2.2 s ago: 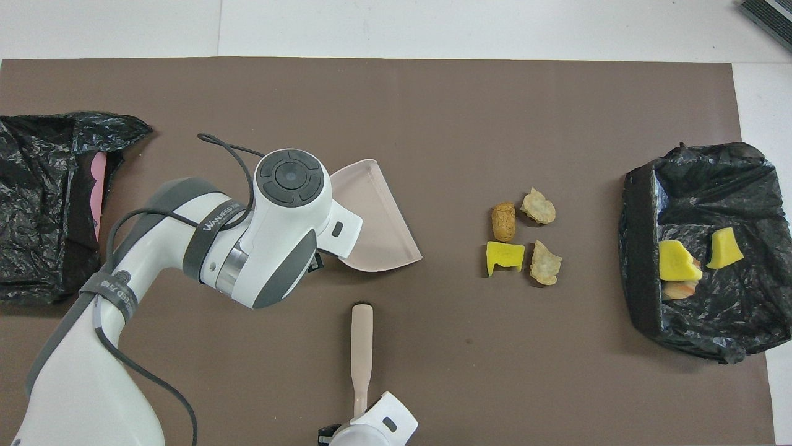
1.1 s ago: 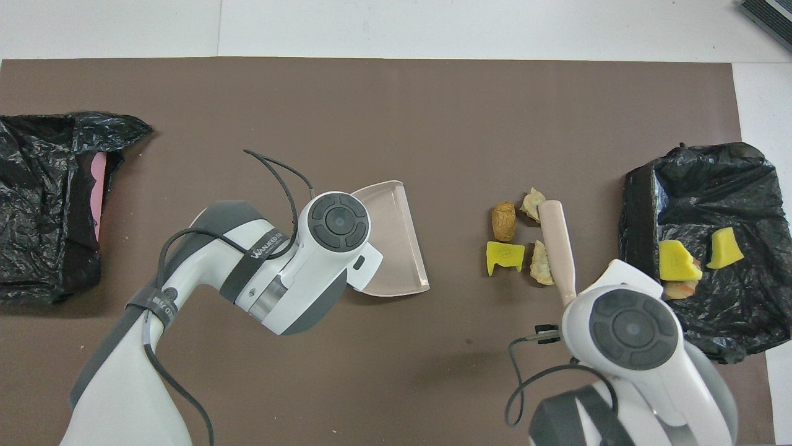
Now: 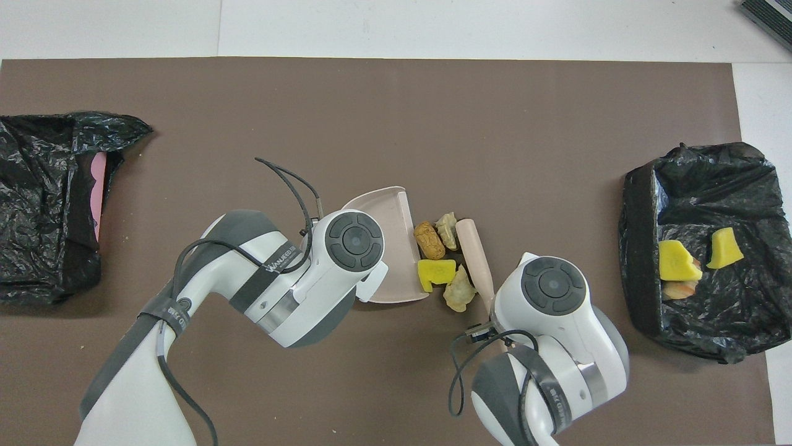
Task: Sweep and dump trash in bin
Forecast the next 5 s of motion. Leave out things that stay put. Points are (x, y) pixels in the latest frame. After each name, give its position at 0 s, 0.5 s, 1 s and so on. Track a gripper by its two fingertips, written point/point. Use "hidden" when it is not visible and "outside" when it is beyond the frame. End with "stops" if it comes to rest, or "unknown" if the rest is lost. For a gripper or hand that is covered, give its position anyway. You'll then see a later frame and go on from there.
beige dustpan: (375, 249) (375, 250) (375, 250) (375, 250) (375, 250) (375, 250) (359, 238) (298, 214) (192, 197) (74, 196) (16, 202)
beige hand brush: (484, 285) (452, 278) (456, 270) (485, 279) (449, 303) (442, 303) (455, 320) (437, 349) (412, 371) (409, 377) (407, 377)
brown bread roll: (428, 240) (399, 248) (380, 252) (377, 250) (377, 250) hidden (339, 222) (290, 208) (185, 193) (64, 196) (9, 198)
pale bread piece: (448, 230) (416, 235) (397, 238) (397, 238) (397, 238) (395, 237) (381, 225) (323, 200) (221, 183) (98, 182) (42, 182)
yellow sponge piece: (436, 273) (408, 285) (392, 288) (392, 280) (388, 281) hidden (346, 258) (297, 245) (191, 231) (68, 235) (15, 239)
striped croissant piece: (459, 290) (430, 289) (416, 289) (422, 290) (412, 290) (398, 288) (382, 275) (324, 253) (223, 241) (105, 242) (56, 242)
robot's left gripper: (314, 266)/(311, 251) (313, 266)/(310, 251) (313, 267)/(311, 251) (313, 266)/(311, 251) (313, 266)/(311, 250) (313, 266)/(311, 250) (306, 258)/(303, 243) (244, 229)/(241, 213) (116, 214)/(113, 196) outside outside
robot's right gripper: (504, 329)/(491, 333) (444, 330)/(431, 333) (487, 314)/(473, 318) (527, 332)/(513, 335) (455, 356)/(441, 358) (456, 351)/(442, 353) (482, 376)/(466, 376) (439, 410)/(424, 410) (423, 430)/(409, 430) (419, 436)/(406, 436) (417, 433)/(401, 434)

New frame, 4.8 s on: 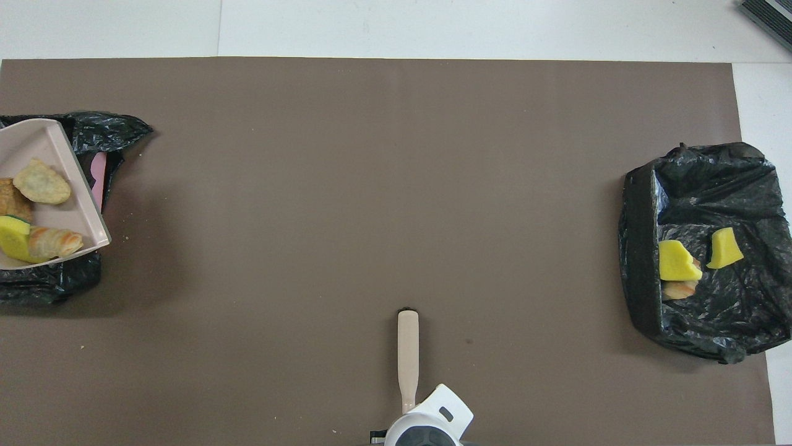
beige dustpan: (27, 197) (4, 208) hidden hidden hidden hidden (30, 207) (121, 188) (231, 176) (309, 164) (365, 158)
pale bread piece: (42, 182) hidden hidden hidden (5, 245) (4, 247) hidden (4, 247) stops
yellow sponge piece: (15, 239) hidden hidden hidden (12, 216) (7, 219) hidden hidden (7, 219) stops
striped croissant piece: (56, 242) hidden hidden (14, 203) (42, 196) (45, 196) (45, 196) hidden (45, 196) stops
robot's left gripper: outside outside outside outside outside outside outside (67, 240)/(54, 226) (211, 246)/(194, 239) (320, 227)/(303, 225) (379, 209)/(363, 210)
robot's right gripper: (418, 435)/(404, 435) (422, 431)/(388, 432) (431, 375)/(382, 372) (488, 293)/(436, 287) (586, 234)/(531, 227) (699, 216)/(634, 209) outside/(734, 216) outside/(743, 221) stops

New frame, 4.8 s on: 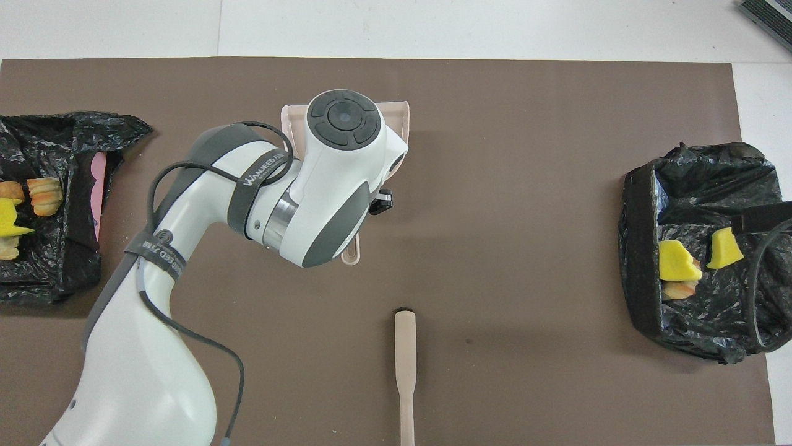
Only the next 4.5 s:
beige dustpan: (346, 156) (400, 161) (406, 172) (407, 180) stops
robot's left gripper: (361, 211)/(344, 212) (413, 212)/(398, 214) (418, 222)/(403, 223) (422, 228)/(401, 229) (430, 217)/(381, 218) (343, 188)/(284, 186) (204, 202)/(133, 193) (122, 230)/(45, 220) (94, 240)/(17, 228) (69, 243)/outside

